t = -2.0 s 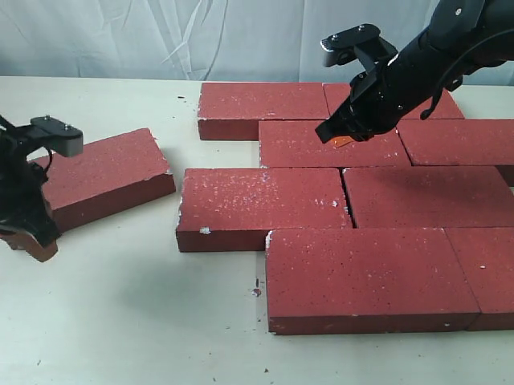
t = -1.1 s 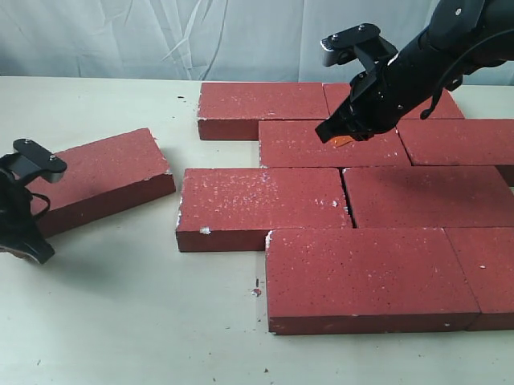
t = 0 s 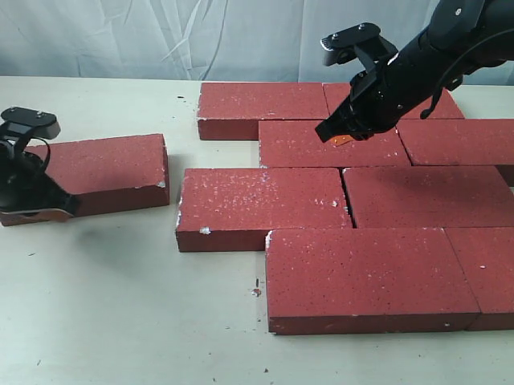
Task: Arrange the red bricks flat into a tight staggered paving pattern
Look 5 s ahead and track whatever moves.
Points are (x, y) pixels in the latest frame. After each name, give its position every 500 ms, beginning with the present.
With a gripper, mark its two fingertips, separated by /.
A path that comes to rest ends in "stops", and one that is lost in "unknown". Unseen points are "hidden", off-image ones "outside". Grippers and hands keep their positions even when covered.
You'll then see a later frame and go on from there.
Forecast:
red brick: (84, 177) (85, 171) (87, 165) (87, 165) (87, 165) (87, 165) (86, 165) (88, 164) (93, 161) (93, 161) (104, 158)
robot's left gripper: (70, 219)/(71, 219) (78, 204)/(79, 205) (106, 144)/(106, 144) outside outside outside outside (10, 161)/(10, 161) (37, 148)/(37, 148) outside (33, 159)/(33, 159)
robot's right gripper: (333, 138)/(333, 138) (333, 138)/(333, 138) (333, 135)/(333, 135) (318, 138)/(318, 138) (246, 105)/(246, 105) (193, 133)/(193, 133) (183, 154)/(183, 154) (170, 159)/(170, 159) (178, 155)/(178, 155) (190, 141)/(190, 141) (185, 149)/(185, 149)

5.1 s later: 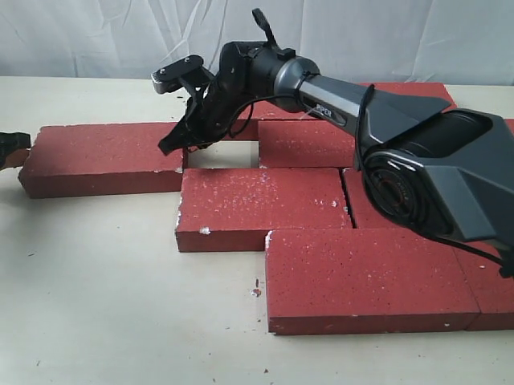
red brick: (105, 158) (111, 156) (116, 154) (120, 154) (131, 154) (138, 155) (138, 155) (138, 155) (141, 155) (158, 156) (175, 155)
robot's left gripper: (35, 158)/(35, 158) (42, 156)/(42, 155) (52, 153)/(52, 153) (52, 149)/(52, 149) (58, 150)/(58, 150) (64, 150)/(64, 150) (53, 155)/(53, 155) (49, 159)/(49, 159) (71, 153)/(71, 153) (89, 154)/(89, 154) (108, 152)/(108, 152)
robot's right gripper: (185, 148)/(185, 148) (189, 146)/(189, 146) (197, 145)/(197, 145) (195, 145)/(195, 145) (206, 145)/(206, 145) (233, 120)/(233, 120) (309, 99)/(309, 99) (364, 114)/(364, 114) (362, 110)/(362, 110) stops

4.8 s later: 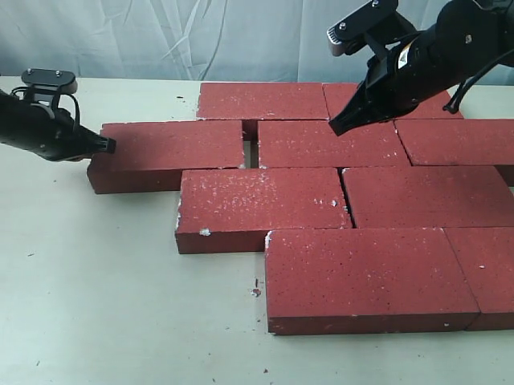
red brick: (168, 156) (185, 155) stops
robot's left gripper: (99, 153)/(99, 153) (118, 151)/(118, 151) (107, 154)/(108, 154) (119, 163)/(119, 163) (118, 161)/(119, 161) (112, 162)/(113, 162) (99, 161)/(99, 161) (98, 130)/(99, 130) (129, 125)/(129, 125) (103, 118)/(103, 118) (98, 109)/(98, 109)
robot's right gripper: (362, 110)/(362, 110) (359, 112)/(359, 112) (359, 111)/(359, 111) (359, 111)/(359, 111) (359, 110)/(359, 110) (359, 110)/(359, 110) (359, 110)/(359, 110) (348, 92)/(348, 92) (422, 138)/(422, 138) outside outside

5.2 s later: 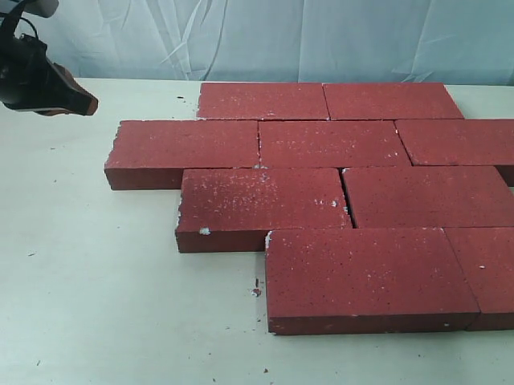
robot's left gripper: (97, 109)/(98, 109) (94, 100)/(94, 100) (94, 100)/(94, 100) (94, 100)/(94, 100) (94, 100)/(94, 100) (94, 100)/(94, 100) (94, 100)/(94, 100) (94, 100)/(94, 100) (94, 100)/(94, 100) (78, 93)/(79, 93) outside

